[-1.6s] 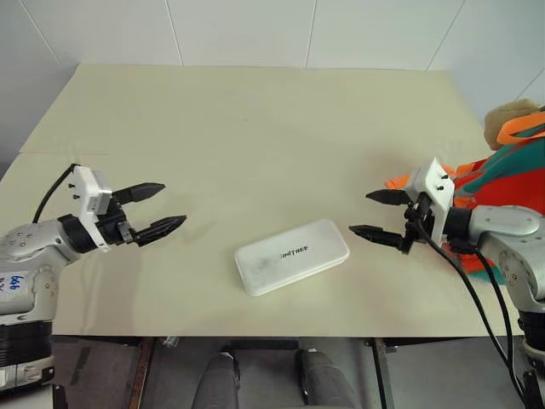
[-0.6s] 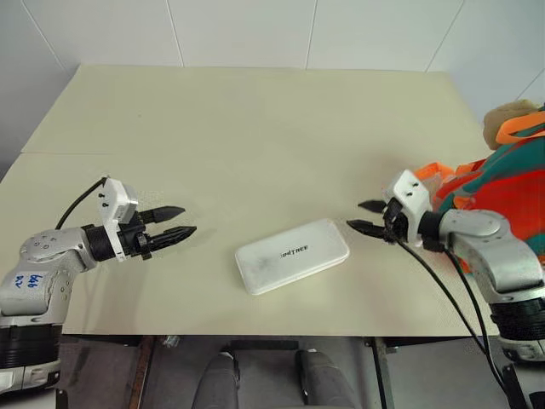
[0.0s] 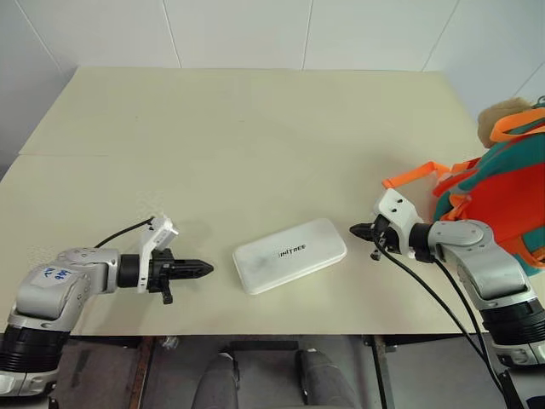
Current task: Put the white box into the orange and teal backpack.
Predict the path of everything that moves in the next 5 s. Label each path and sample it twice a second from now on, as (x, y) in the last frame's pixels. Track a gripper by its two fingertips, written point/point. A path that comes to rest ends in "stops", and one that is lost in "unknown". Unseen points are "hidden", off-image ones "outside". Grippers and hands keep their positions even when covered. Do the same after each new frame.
white box: (291, 256) (290, 258) (290, 260) (290, 259) (290, 259) (290, 259) (287, 258) (281, 254) (278, 251) (274, 247) (271, 237)
left gripper: (210, 267)/(214, 268) (221, 263)/(225, 265) (230, 259)/(233, 261) (225, 249)/(231, 253) (211, 240)/(224, 247) (224, 252)/(234, 246) (241, 255)/(251, 247) (254, 251)/(262, 246) (252, 249)/(256, 245) (248, 245)/(252, 242) (245, 236)/(249, 232)
right gripper: (352, 228)/(349, 229) (349, 243)/(347, 245) (348, 255)/(346, 258) (356, 250)/(352, 257) (372, 230)/(361, 258) (365, 228)/(352, 259) (356, 229)/(343, 260) (358, 227)/(345, 258) (412, 215)/(388, 241) (475, 206)/(440, 225) (464, 177)/(446, 189)

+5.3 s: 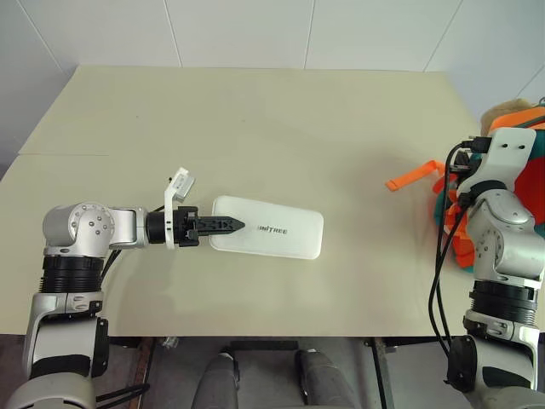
white box: (267, 228) (226, 175) (202, 151) (191, 118) (196, 111) (230, 133) (277, 143) hidden hidden hidden hidden
orange and teal backpack: (508, 193) (464, 160) (358, 164) (341, 177) (343, 179) (346, 175) (344, 173) (340, 172) (343, 173) (340, 171) (334, 174)
tan plush keychain: (508, 124) (415, 116) (295, 154) (274, 176) (274, 180) (273, 174) (270, 175) (265, 174) (273, 172) (276, 166) (242, 158)
left gripper: (242, 228)/(245, 225) (208, 180)/(211, 176) (183, 157)/(186, 153) (162, 133)/(166, 128) (156, 128)/(162, 126) (197, 134)/(204, 144) (262, 139)/(266, 159) (281, 151)/(282, 172) (258, 157)/(266, 196) (268, 162)/(275, 185) (238, 159)/(243, 171)
right gripper: (462, 158)/(450, 168) (383, 134)/(372, 130) (309, 186)/(303, 191) (303, 217)/(302, 225) (304, 220)/(304, 228) (303, 219)/(302, 226) (298, 217)/(297, 224) (293, 214)/(292, 221) (293, 213)/(292, 220) (291, 214)/(291, 221) (293, 219)/(292, 226)

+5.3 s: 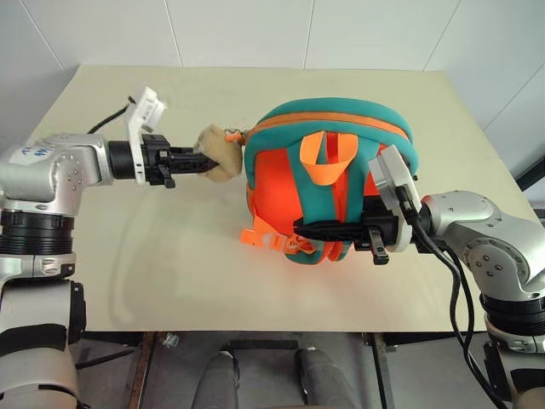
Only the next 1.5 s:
orange and teal backpack: (331, 176) (336, 176) (341, 176) (344, 176)
tan plush keychain: (219, 153) (233, 192) (238, 191) (244, 190)
left gripper: (215, 156)/(220, 164) (229, 192)/(232, 202) (213, 179)/(221, 196) (177, 160)/(194, 187)
right gripper: (295, 222)/(293, 230) (303, 223)/(299, 232) (349, 210)/(339, 234) (420, 190)/(408, 231)

